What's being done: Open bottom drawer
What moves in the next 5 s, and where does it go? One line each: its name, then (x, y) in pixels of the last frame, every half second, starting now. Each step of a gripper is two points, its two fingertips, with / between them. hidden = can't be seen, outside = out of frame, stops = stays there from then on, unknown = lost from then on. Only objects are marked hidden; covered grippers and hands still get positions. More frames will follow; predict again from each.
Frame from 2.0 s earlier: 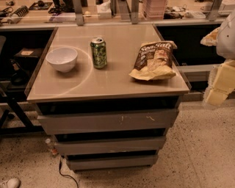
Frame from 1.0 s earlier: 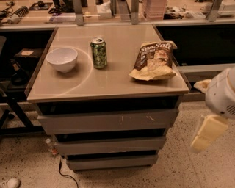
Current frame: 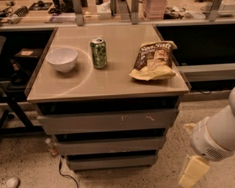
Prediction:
robot gripper with yellow fingers: (184, 126)/(182, 187) (172, 147)/(170, 187) (166, 154)/(163, 187) (161, 163)/(156, 187) (150, 171)/(144, 187) (147, 174)/(140, 187) (145, 178)/(136, 187) (144, 172)/(133, 187) (144, 166)/(131, 187) (143, 167)/(130, 187) (142, 165)/(129, 187)

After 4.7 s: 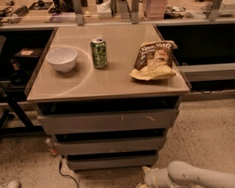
robot gripper with yellow fingers: (142, 167)/(130, 187) (142, 164)/(128, 187) (141, 160)/(126, 187) (138, 156)/(124, 184) (138, 155)/(123, 183) (138, 155)/(123, 182) (139, 153)/(124, 180) (137, 152)/(122, 177) (135, 153)/(120, 178) (134, 154)/(119, 180) (134, 156)/(121, 183)

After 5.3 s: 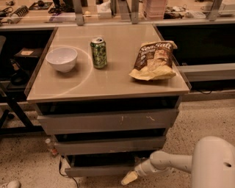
grey bottom drawer: (112, 165) (112, 166) (112, 166) (112, 166) (112, 166) (112, 167) (112, 169) stops
robot gripper with yellow fingers: (136, 157)/(122, 184) (139, 160)/(125, 187) (138, 160)/(125, 186) (134, 157)/(121, 183) (133, 158)/(121, 184) (135, 160)/(123, 187) (136, 163)/(124, 187) (140, 168)/(129, 187) (143, 172)/(132, 187) (141, 168)/(130, 187) (140, 167)/(129, 187)

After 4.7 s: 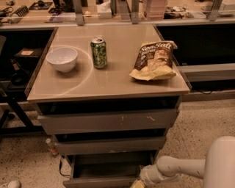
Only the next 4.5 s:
grey bottom drawer: (113, 171) (113, 171) (113, 171) (113, 173) (113, 175) (113, 177) (113, 177) stops
robot gripper with yellow fingers: (141, 166)/(129, 187) (139, 168)/(129, 187) (137, 170)/(129, 187) (142, 175)/(133, 187) (146, 179)/(137, 187) (150, 183)/(140, 187) (147, 182)/(139, 187) (144, 182)/(136, 187) (148, 185)/(140, 187) (153, 187)/(144, 187)

